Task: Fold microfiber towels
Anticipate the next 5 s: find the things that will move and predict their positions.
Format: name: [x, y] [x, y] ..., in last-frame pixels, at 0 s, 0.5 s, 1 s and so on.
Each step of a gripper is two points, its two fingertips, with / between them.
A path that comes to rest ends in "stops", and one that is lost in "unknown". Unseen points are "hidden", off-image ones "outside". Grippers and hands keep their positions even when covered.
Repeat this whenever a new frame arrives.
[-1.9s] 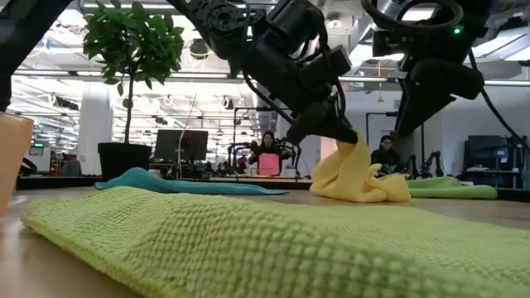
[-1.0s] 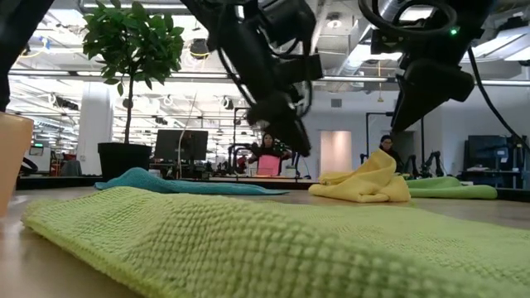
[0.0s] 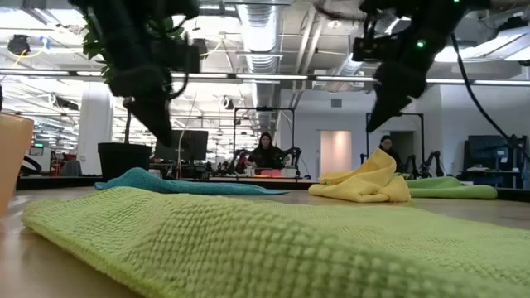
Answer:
robot's left gripper: [171, 143]/[170, 146] [151, 151]/[150, 152] [152, 150]/[152, 152] stops
robot's right gripper: [368, 130]/[369, 128] [372, 144]/[370, 142] [376, 177]/[374, 171] [382, 171]/[382, 165] [358, 157]/[356, 152] [362, 180]/[359, 174] [365, 183]/[362, 177] [361, 173]/[361, 172] [376, 171]/[376, 170] [376, 174]/[381, 168] [344, 152]/[350, 146]

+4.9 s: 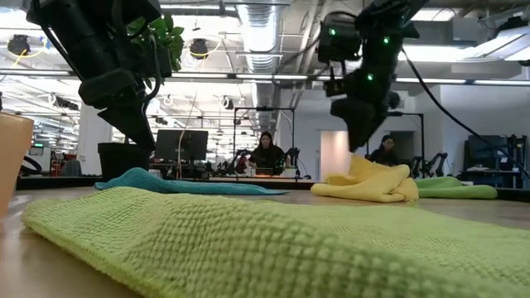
yellow microfiber towel: [368, 182] [368, 184] [368, 184] [367, 184] [367, 184] [367, 184] [367, 184] [367, 184] [366, 184] [351, 179] [315, 168]
robot's left gripper: [155, 149]/[154, 151] [155, 149]/[154, 151] [155, 149]/[154, 151] [165, 144]/[166, 143] [237, 134]/[248, 124] [318, 148]/[326, 142] [340, 175]/[342, 186] [351, 183]/[355, 195] [341, 194]/[345, 201] [328, 205]/[328, 205] [290, 187]/[290, 187]
robot's right gripper: [351, 151]/[360, 145] [347, 177]/[348, 166] [346, 172]/[349, 158] [355, 160]/[360, 148] [351, 109]/[358, 105] [373, 108]/[377, 105] [378, 109]/[381, 106] [378, 110]/[381, 106] [378, 110]/[381, 106] [378, 110]/[381, 106] [388, 110]/[388, 106]

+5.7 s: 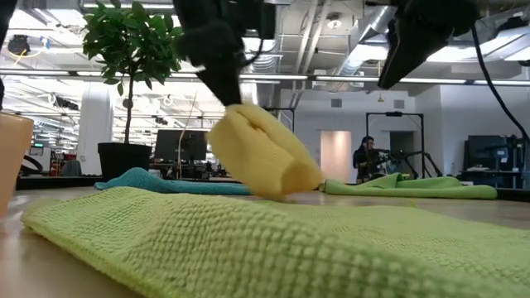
yellow microfiber towel: [263, 152] [183, 131] [103, 109] [23, 87] [8, 79] hidden hidden hidden hidden hidden hidden
robot's left gripper: [239, 120]/[239, 120] [154, 92]/[154, 92] [32, 42]/[32, 42] outside outside outside outside outside outside outside outside
robot's right gripper: [384, 87]/[380, 85] [375, 73]/[372, 74] [348, 40]/[340, 46] [334, 34]/[329, 41] [328, 35]/[325, 42] stops

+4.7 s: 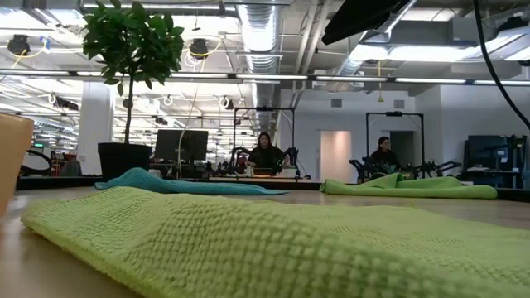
lime green microfiber towel: [286, 238] [286, 238] [286, 238] [286, 238] [286, 238] [286, 238] [286, 238] [286, 238] [287, 238] [301, 234] [325, 225]
robot's left gripper: outside outside outside outside [56, 91]/[41, 93] [58, 90]/[44, 93] [59, 90]/[44, 92] [60, 90]/[45, 92] [60, 90]/[45, 92] [92, 115]/[87, 120] [168, 148]/[162, 151]
robot's right gripper: [329, 33]/[325, 41] [329, 33]/[325, 41] [329, 33]/[325, 41] [360, 55]/[353, 65] [383, 105]/[383, 115] [396, 165]/[404, 171] [406, 205]/[412, 207] [402, 209]/[406, 213] [407, 210]/[407, 211] [394, 181]/[394, 181] [390, 119]/[390, 119]

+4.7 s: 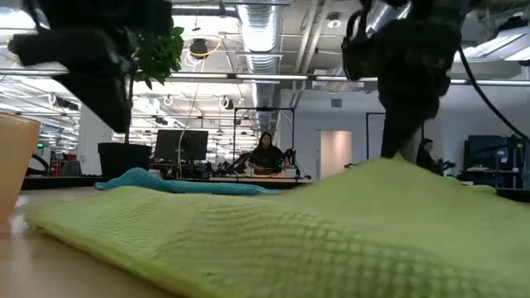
lime green microfiber towel: [311, 232] [335, 221] [359, 211] [365, 208] [365, 207] [363, 207] [359, 204] [349, 197] [328, 172] [307, 144] [302, 132]
robot's left gripper: [126, 127]/[122, 134] [195, 149]/[188, 150] [273, 128]/[268, 122] [297, 162]/[294, 159] [305, 178]/[300, 172] [264, 210]/[258, 203] [197, 208]/[192, 202] [198, 203]/[198, 203] [230, 138]/[230, 138] [243, 83]/[243, 83] [247, 57]/[247, 57]
robot's right gripper: [386, 155]/[386, 155] [397, 110]/[397, 110] [402, 106]/[402, 106] [397, 106]/[397, 106] [393, 108]/[393, 109] [395, 112]/[395, 112] [401, 115]/[401, 115] [401, 115]/[401, 115] [387, 111]/[387, 110] [374, 75]/[374, 75] [370, 58]/[371, 57]

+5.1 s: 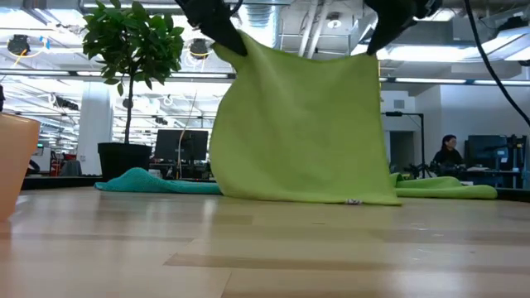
lime green microfiber towel: [301, 129] [296, 115] [289, 114] [282, 133] [275, 151] [273, 167] [276, 180] [278, 192] [274, 195] stops
robot's left gripper: [247, 54]/[247, 54] [252, 32]/[252, 32] [225, 51]/[225, 51] [172, 85]/[172, 85] [140, 125]/[140, 125] [145, 154]/[145, 154] [167, 157]/[167, 157] [171, 158]/[174, 157] [159, 162]/[151, 162] [151, 194]/[141, 203] [154, 198]/[149, 203]
robot's right gripper: [369, 52]/[370, 52] [367, 40]/[367, 39] [376, 43]/[376, 43] [413, 60]/[413, 61] [424, 97]/[424, 97] [393, 124]/[393, 125] [375, 148]/[375, 148] [369, 156]/[371, 156] [355, 139]/[362, 141] [351, 104]/[354, 109] [354, 101]/[357, 107]

